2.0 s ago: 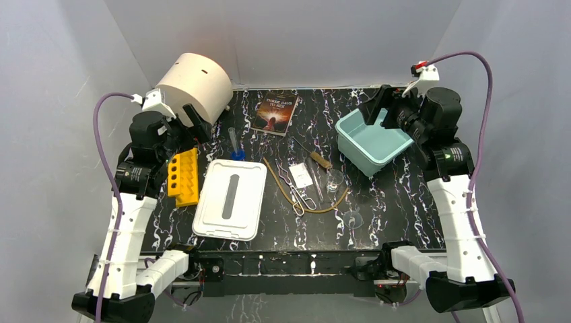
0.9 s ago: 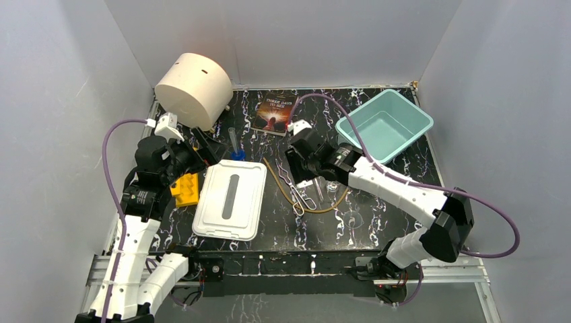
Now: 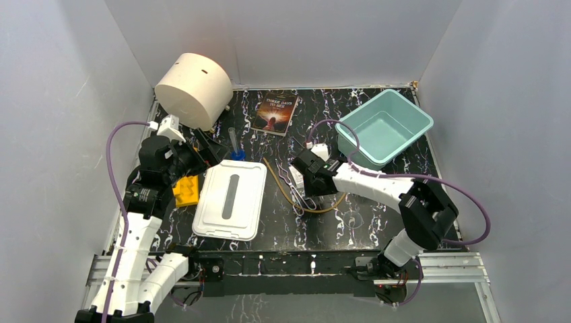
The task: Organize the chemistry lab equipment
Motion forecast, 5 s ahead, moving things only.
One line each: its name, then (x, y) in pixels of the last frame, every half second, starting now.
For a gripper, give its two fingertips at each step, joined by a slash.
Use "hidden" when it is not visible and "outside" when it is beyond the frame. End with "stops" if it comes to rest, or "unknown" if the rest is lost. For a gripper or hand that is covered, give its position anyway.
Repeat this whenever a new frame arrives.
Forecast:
glass test tube: (315, 179) (315, 179) (315, 179) (313, 178) (302, 170) (290, 169) (282, 173) stops
robot's left gripper: (207, 158)/(228, 147) (208, 158)/(228, 147) (207, 158)/(228, 146) (207, 158)/(227, 146) (207, 157)/(227, 144) (223, 175)/(238, 160) (256, 183)/(270, 169) (274, 173)/(286, 163) (281, 171)/(286, 168) stops
robot's right gripper: (313, 192)/(326, 191) (315, 190)/(326, 188) (315, 193)/(324, 191) (314, 191)/(320, 189) (315, 188)/(319, 187) (302, 184)/(305, 184) (288, 191)/(290, 191) (285, 190)/(287, 190) (285, 188)/(287, 188) (285, 189)/(287, 189) (286, 192)/(289, 192)

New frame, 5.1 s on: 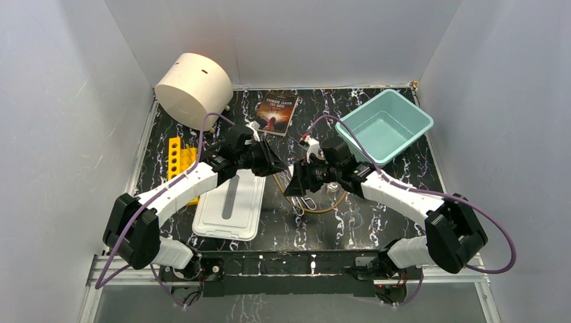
glass test tube: (283, 174) (282, 173) (279, 172) (265, 168) (241, 164) (201, 154) (185, 138) hidden hidden hidden hidden
robot's left gripper: (283, 169)/(286, 167) (281, 167)/(284, 165) (277, 167)/(281, 164) (271, 163)/(274, 161) (227, 145)/(232, 144) (185, 137)/(190, 134) (165, 114)/(170, 112) (152, 116)/(156, 113) (155, 120)/(160, 118) (156, 124)/(161, 121) (159, 129)/(163, 127)
robot's right gripper: (284, 193)/(293, 188) (282, 190)/(283, 189) (282, 190)/(284, 188) (280, 188)/(289, 182) (287, 164)/(300, 157) (287, 164)/(300, 158) (287, 165)/(299, 158) (285, 166)/(298, 159) (283, 165)/(294, 159) stops

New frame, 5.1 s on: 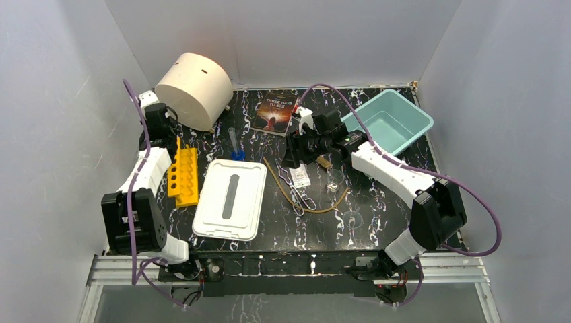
graduated cylinder with blue base: (236, 145) (236, 145) (236, 145) (236, 145) (236, 145) (236, 145) (236, 145) (236, 145) (241, 137) (256, 142) (270, 150)
robot's left gripper: (159, 129)/(163, 127) (162, 132)/(166, 130) (163, 135)/(167, 133) (156, 139)/(175, 131) (132, 108)/(158, 93) (194, 101)/(217, 95) (221, 140)/(240, 137) (224, 140)/(239, 139) (232, 135)/(238, 136) (238, 125)/(242, 126) (258, 132)/(262, 132)
robot's right gripper: (282, 164)/(293, 158) (283, 163)/(294, 158) (285, 160)/(297, 156) (286, 159)/(299, 154) (286, 158)/(300, 153) (290, 156)/(307, 150) (293, 159)/(310, 155) (291, 159)/(307, 155) (291, 160)/(307, 157) (289, 151)/(306, 146) (276, 143)/(290, 135)

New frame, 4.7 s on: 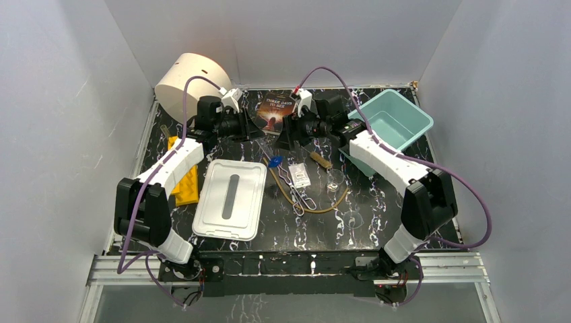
graduated cylinder with blue base: (265, 150) (274, 151) (274, 151) (276, 152) (304, 126) (357, 106) (368, 120) (367, 132) (364, 126) (359, 120) (359, 120)
teal plastic bin: (384, 130) (384, 130) (384, 130) (384, 130) (384, 130) (384, 130) (384, 130) (383, 129) (379, 125) (375, 120) (374, 119)
robot's left gripper: (262, 135)/(265, 134) (271, 136)/(273, 135) (272, 135)/(274, 134) (265, 135)/(278, 130) (238, 119)/(255, 117) (234, 132)/(253, 128) (240, 137)/(258, 136) (239, 133)/(258, 132) stops
robot's right gripper: (274, 145)/(286, 138) (267, 150)/(276, 145) (269, 151)/(273, 149) (272, 153)/(275, 151) (296, 132)/(300, 131) (361, 103)/(366, 104) (364, 126)/(368, 128) (364, 137)/(368, 140) (355, 124)/(358, 127) (351, 120)/(359, 126) (355, 108)/(366, 115)

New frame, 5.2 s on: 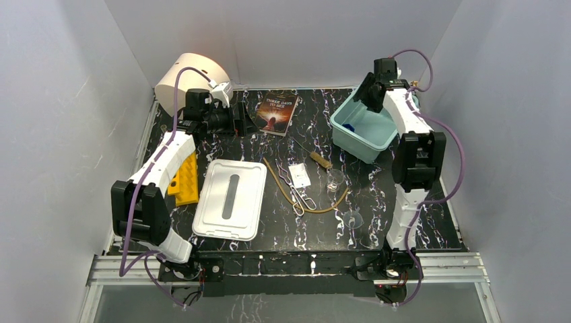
small glass beaker: (335, 180) (335, 180) (335, 180) (335, 180) (335, 180) (334, 179) (330, 168) (326, 133) (344, 98) hidden hidden
robot's left gripper: (240, 130)/(259, 129) (239, 129)/(259, 127) (247, 129)/(266, 125) (250, 127)/(269, 123) (250, 127)/(269, 124) (249, 128)/(268, 124) (247, 128)/(266, 125) stops
robot's right gripper: (356, 101)/(368, 108) (343, 111)/(361, 115) (333, 161)/(354, 158) (326, 176)/(347, 173) (327, 178)/(343, 176) (326, 178)/(342, 176) (324, 170)/(339, 168) (317, 122)/(332, 121) (351, 90)/(367, 94) (374, 102)/(389, 107) (372, 115)/(385, 119)

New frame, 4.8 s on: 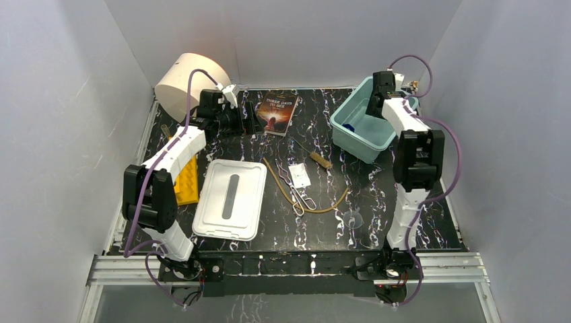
robot's left gripper: (244, 133)/(264, 130) (244, 131)/(264, 128) (244, 133)/(265, 130) (240, 132)/(262, 129) (237, 127)/(259, 124) (238, 128)/(260, 123) (234, 129)/(256, 122) stops
robot's right gripper: (376, 114)/(390, 118) (373, 110)/(386, 114) (372, 112)/(387, 117) (371, 110)/(389, 115) (343, 101)/(363, 101) (313, 149)/(331, 144) (312, 166)/(326, 160) (303, 144)/(310, 140) (304, 149)/(312, 144) (304, 150)/(309, 147) (307, 147)/(307, 147)

